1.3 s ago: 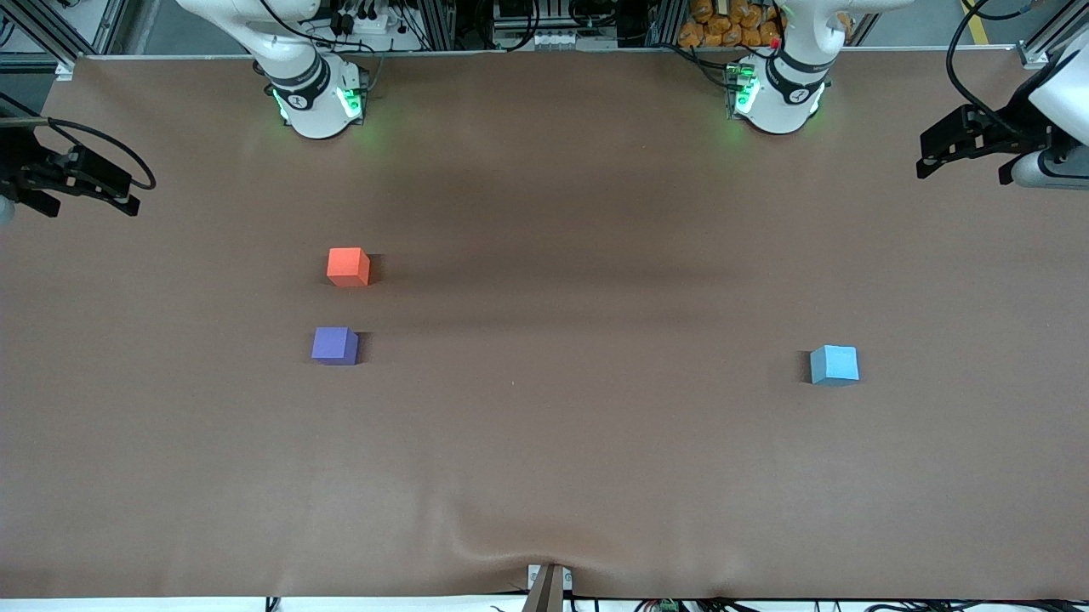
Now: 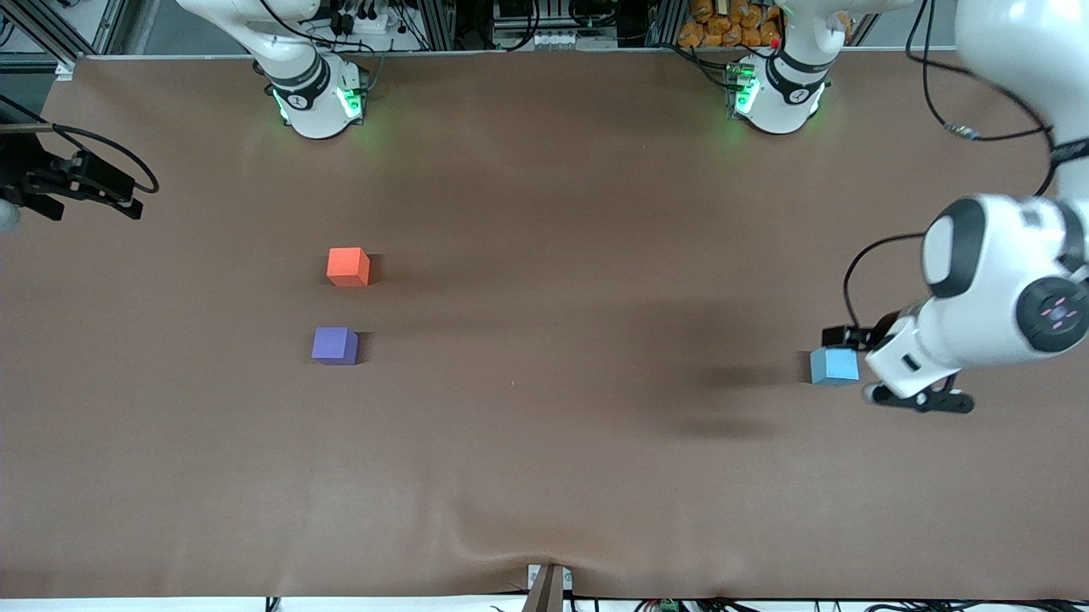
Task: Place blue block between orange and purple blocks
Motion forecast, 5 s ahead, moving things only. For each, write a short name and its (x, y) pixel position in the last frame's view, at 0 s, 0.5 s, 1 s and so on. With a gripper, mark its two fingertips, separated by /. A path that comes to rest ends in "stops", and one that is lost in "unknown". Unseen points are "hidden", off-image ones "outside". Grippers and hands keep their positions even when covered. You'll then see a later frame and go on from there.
robot's left gripper: (830, 342)/(886, 347) (820, 368)/(869, 370) (815, 356)/(861, 356) (812, 362)/(856, 361) (820, 372)/(848, 372) (775, 377)/(803, 380) (638, 321)/(666, 324) (538, 270)/(564, 271) (502, 261)/(526, 261) (482, 270)/(527, 269) (540, 285)/(596, 277)
robot's right gripper: (67, 214)/(139, 213) (65, 215)/(137, 214) (66, 216)/(138, 215) (61, 216)/(133, 216) (60, 218)/(132, 217) (63, 223)/(135, 222) (63, 226)/(134, 224) (63, 226)/(134, 225) (76, 235)/(146, 234) (112, 251)/(178, 248) (220, 239)/(278, 235)

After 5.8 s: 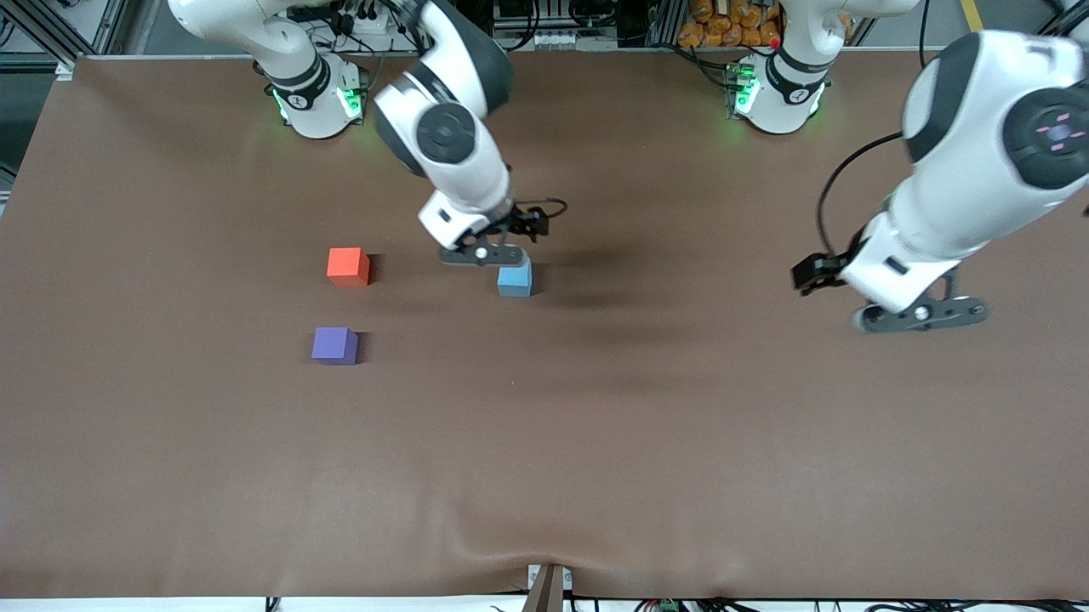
light blue block: (514, 275) (514, 275) hidden hidden hidden (345, 291) (325, 301) (330, 309) (340, 313) stops
robot's left gripper: (803, 290)/(868, 284) (884, 252)/(952, 255) (897, 217)/(970, 222) (894, 201)/(969, 205) (900, 196)/(975, 201) (902, 195)/(978, 200) (906, 195)/(982, 200) stops
robot's right gripper: (480, 236)/(530, 237) (491, 258)/(536, 261) (492, 273)/(536, 277) (493, 274)/(529, 277) (484, 275)/(510, 278) (333, 282)/(361, 284) (306, 296)/(331, 298) (313, 305)/(336, 307) (323, 308)/(346, 309) stops

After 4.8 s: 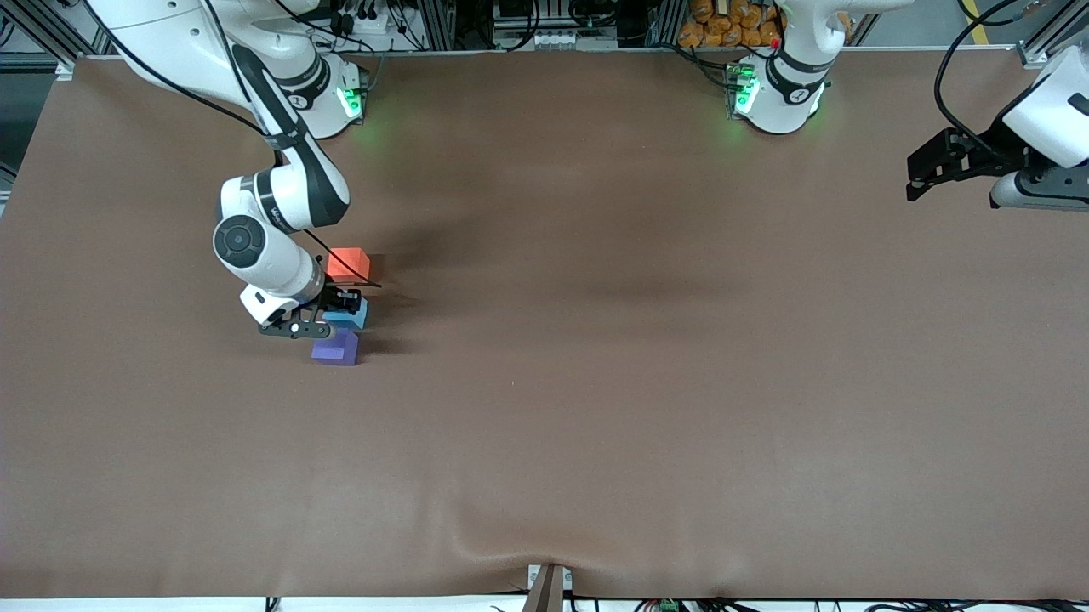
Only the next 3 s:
robot's right gripper: (329, 309)/(351, 310) (325, 310)/(348, 311) (301, 296)/(346, 300) (229, 278)/(286, 282) (81, 234)/(150, 245) (57, 186)/(131, 196) (68, 189)/(142, 198)

